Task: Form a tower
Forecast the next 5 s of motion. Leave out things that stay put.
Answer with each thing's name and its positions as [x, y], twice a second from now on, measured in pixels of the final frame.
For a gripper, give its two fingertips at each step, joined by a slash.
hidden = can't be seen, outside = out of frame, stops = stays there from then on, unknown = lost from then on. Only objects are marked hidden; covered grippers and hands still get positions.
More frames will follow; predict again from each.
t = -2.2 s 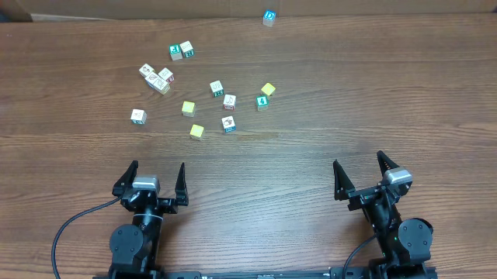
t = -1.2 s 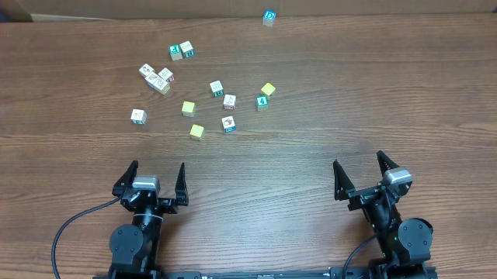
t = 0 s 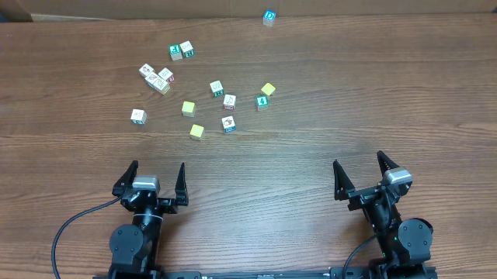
robot's right gripper: [338, 162]/[377, 152] [338, 162]/[377, 152] [338, 162]/[377, 152] [338, 162]/[377, 152] [338, 161]/[377, 151] [329, 168]/[366, 153] [336, 169]/[376, 149] [346, 157]/[391, 135] [337, 112]/[378, 94] [314, 91]/[350, 90] [317, 89]/[353, 90]

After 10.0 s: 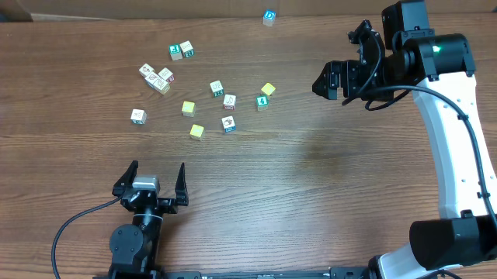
robot's left gripper: [138, 163]/[179, 165] [138, 163]/[179, 165] [138, 163]/[179, 165] [138, 163]/[179, 165] [138, 163]/[179, 165] [138, 163]/[179, 165] [138, 163]/[179, 165] [138, 163]/[179, 165] [138, 163]/[179, 165] [138, 157]/[181, 161] [98, 133]/[159, 147]
robot's right gripper: [317, 90]/[353, 90] [317, 90]/[353, 90] [317, 90]/[353, 90] [316, 85]/[353, 85] [316, 82]/[352, 82] [315, 81]/[351, 83] [322, 61]/[335, 62] [311, 61]/[347, 64] [315, 61]/[352, 64] stops

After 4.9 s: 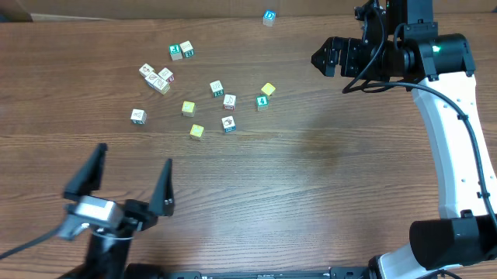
robot's left gripper: [106, 143]/[164, 156] [109, 61]/[169, 75] [160, 49]/[189, 53] [177, 71]/[195, 70] [203, 105]/[222, 104] [217, 126]/[236, 125] [215, 121]/[232, 119] [221, 119]/[234, 118] [222, 125]/[234, 124] [222, 124]/[235, 123] [226, 122]/[234, 122]

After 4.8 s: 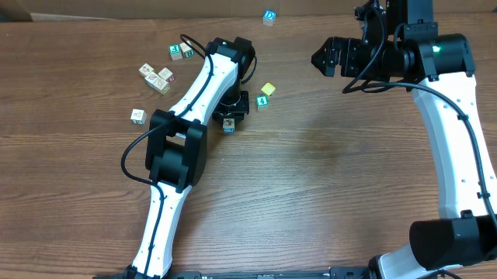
white picture block with blue side: [228, 125] [233, 119] [237, 113] [240, 123] [246, 150] [246, 154] stops
robot's left gripper: [224, 123]/[234, 123] [226, 114]/[233, 114] [223, 103]/[230, 103] [236, 119]/[243, 119] [243, 151]/[249, 150] [243, 151]/[249, 150] [236, 152]/[252, 151] [238, 152]/[251, 151] stops

